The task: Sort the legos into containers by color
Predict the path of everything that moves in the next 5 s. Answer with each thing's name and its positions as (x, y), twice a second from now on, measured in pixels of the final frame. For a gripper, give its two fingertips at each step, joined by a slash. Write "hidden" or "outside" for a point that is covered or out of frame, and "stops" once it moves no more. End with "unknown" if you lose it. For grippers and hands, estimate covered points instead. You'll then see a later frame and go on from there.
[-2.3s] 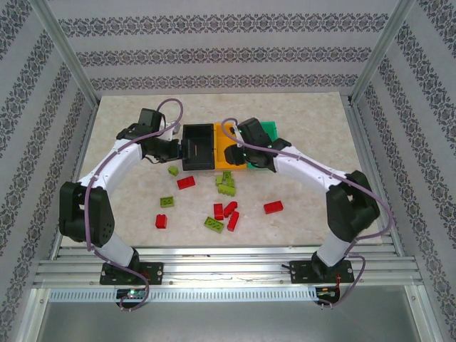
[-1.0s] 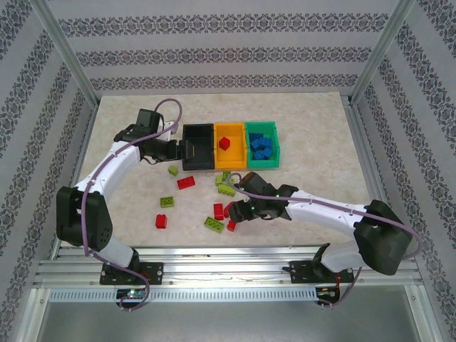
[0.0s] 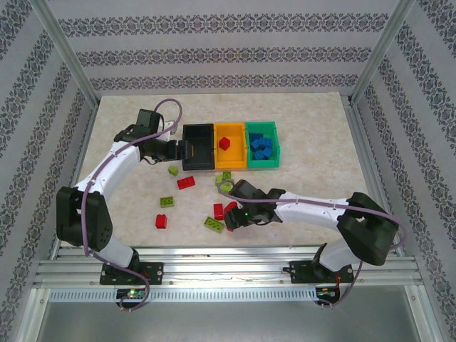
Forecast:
long red brick: (233, 221) (233, 222) hidden hidden hidden hidden (230, 145) stops
long lime green brick: (214, 224) (198, 223) (184, 224) stops
long red brick: hidden hidden hidden (273, 207) hidden hidden hidden hidden hidden hidden (227, 156)
small square red brick: (224, 143) (224, 143) (224, 143) (225, 142) (228, 140) (231, 138) stops
robot's right gripper: (229, 222)/(242, 218) (228, 222)/(235, 219) (234, 199)/(239, 198) (225, 146)/(235, 144) (242, 173)/(254, 171) (264, 204)/(279, 204) (263, 210)/(284, 210) (259, 209)/(273, 207) (240, 175)/(254, 172) (226, 152)/(242, 149) (229, 184)/(245, 178)

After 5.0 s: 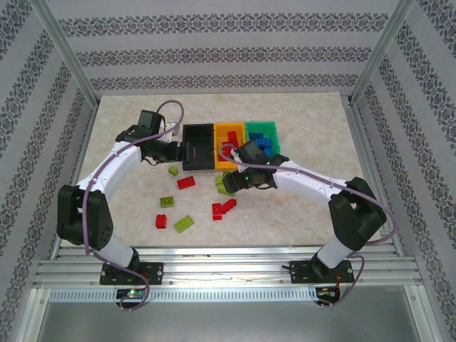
rounded red brick: (229, 206) hidden (234, 216) hidden hidden hidden hidden hidden hidden (231, 148) (231, 148)
robot's right gripper: (228, 185)/(245, 179) (223, 207)/(240, 200) (221, 213)/(238, 205) (224, 218)/(241, 210) (225, 222)/(242, 213) (227, 222)/(242, 213) (223, 220)/(236, 212) (220, 177)/(234, 171) (218, 146)/(235, 142) (230, 163)/(247, 158) (238, 180)/(254, 174)

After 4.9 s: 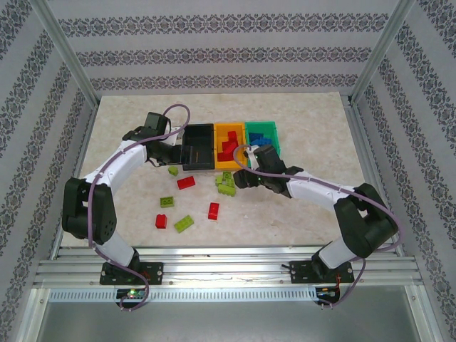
long red brick: (214, 211) (214, 211) (214, 211) (215, 210) (216, 208) (219, 201) (228, 175) (235, 152) (234, 145) (238, 152) (238, 152)
robot's left gripper: (177, 160)/(194, 159) (179, 162)/(196, 161) (193, 207)/(211, 208) (204, 208)/(221, 210) (211, 208)/(222, 211) (218, 200)/(224, 201) (227, 158)/(234, 159) (231, 149)/(237, 150) (223, 142)/(231, 144) (224, 146)/(241, 150) (198, 165)/(217, 169)
robot's right gripper: (237, 176)/(253, 171) (235, 174)/(251, 169) (234, 173)/(250, 169) (241, 170)/(257, 166) (246, 169)/(262, 166) (249, 168)/(265, 165) stops

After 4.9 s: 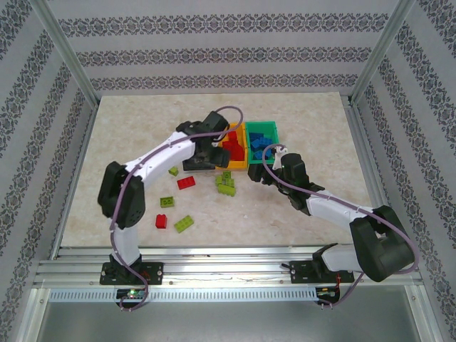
long red brick: (186, 182) (186, 182) (186, 183) (187, 181) hidden hidden hidden hidden (230, 140) stops
robot's left gripper: (204, 158)/(222, 162) (177, 182)/(198, 183) (177, 183)/(197, 179) (178, 183)/(193, 180) (197, 166)/(212, 163) (222, 126)/(237, 124) (216, 129)/(234, 129) (191, 161)/(210, 161) (164, 195)/(183, 192) (153, 216)/(170, 208) (156, 224)/(169, 218)

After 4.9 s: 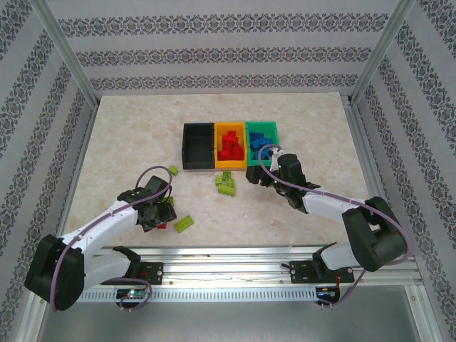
short red brick: (161, 221) (167, 219) (178, 214) hidden hidden (228, 144) stops
robot's left gripper: (154, 223)/(170, 216) (164, 220)/(171, 217) (176, 214)/(182, 211) (196, 180)/(202, 177) (217, 144)/(222, 142) (215, 133)/(230, 129) (219, 163)/(236, 164) (213, 185)/(230, 189) (214, 186)/(233, 192) (217, 188)/(236, 193) (217, 189)/(231, 193)

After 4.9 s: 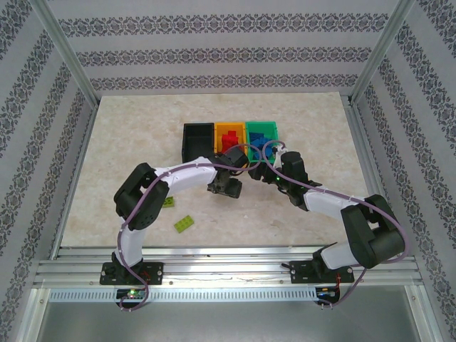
robot's left gripper: (219, 189)/(233, 193) (209, 175)/(224, 179) (188, 149)/(203, 149) (192, 149)/(211, 149) (197, 167)/(215, 169) (206, 178)/(223, 181) (211, 181)/(225, 184) (215, 180)/(224, 182) (216, 180)/(222, 181) (204, 167)/(210, 168) (188, 130)/(201, 131)

